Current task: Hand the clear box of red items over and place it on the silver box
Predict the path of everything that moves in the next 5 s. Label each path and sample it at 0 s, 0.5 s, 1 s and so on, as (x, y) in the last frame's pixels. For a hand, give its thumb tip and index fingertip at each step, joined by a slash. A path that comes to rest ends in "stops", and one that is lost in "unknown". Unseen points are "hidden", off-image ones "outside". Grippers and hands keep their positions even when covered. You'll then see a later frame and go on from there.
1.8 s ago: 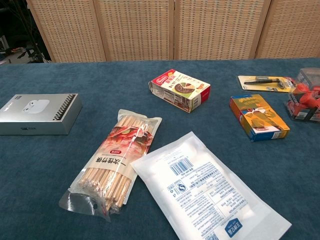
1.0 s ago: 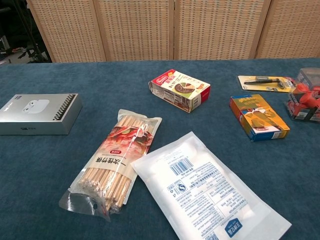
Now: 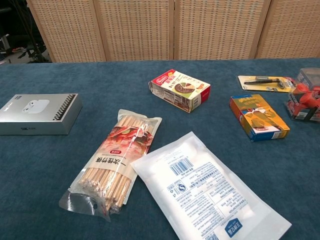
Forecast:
clear box of red items: (313, 95) (313, 95) (313, 95) (313, 95) (312, 95) (311, 94) (311, 91) (301, 79) (267, 65) (224, 68) (197, 76)
right robot hand: outside outside (319, 73)/(314, 41) (319, 84)/(316, 52) (319, 92)/(317, 64) (319, 91)/(314, 68) (319, 88)/(315, 68) (310, 77)/(305, 57) (276, 63)/(267, 42) (230, 66)/(221, 45) (202, 74)/(193, 52)

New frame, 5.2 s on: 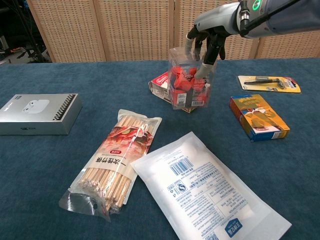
clear box of red items: (191, 79) (195, 87) (206, 100) (212, 107) stops
left robot hand: outside outside outside outside outside outside outside outside (98, 52)/(119, 11) (152, 67)/(168, 33) (204, 91)/(215, 58)
right robot hand: (197, 76)/(187, 53) (201, 86)/(191, 58) (214, 99)/(205, 74) (227, 102)/(212, 67) (268, 86)/(248, 43) (318, 79)/(296, 23) outside outside outside outside outside

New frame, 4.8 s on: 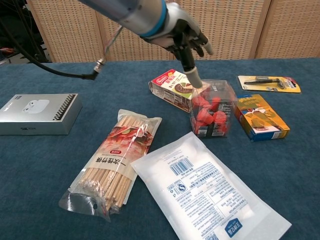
clear box of red items: (214, 108) (214, 108) (214, 108) (211, 107) (204, 92) (197, 52) (153, 30) (83, 38) (28, 59) (9, 76) (11, 86)
red and cream cake box: (179, 90) (179, 90) (179, 90) (179, 90) (179, 86) (178, 82) stops
left robot hand: (199, 86)/(211, 53) (211, 99)/(221, 64) (216, 109)/(226, 76) (209, 112)/(220, 83) (198, 99)/(211, 70) (192, 57)/(202, 28) (146, 29)/(153, 4) (70, 36)/(89, 9) (16, 58)/(39, 31) (0, 76)/(21, 52) (0, 85)/(26, 61)

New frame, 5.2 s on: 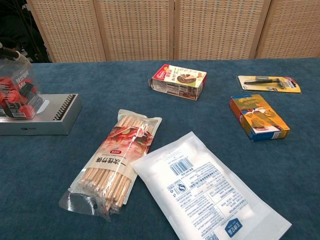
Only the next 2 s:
left robot hand: (0, 88)/(30, 64) (0, 89)/(29, 61) (0, 62)/(21, 32) outside outside

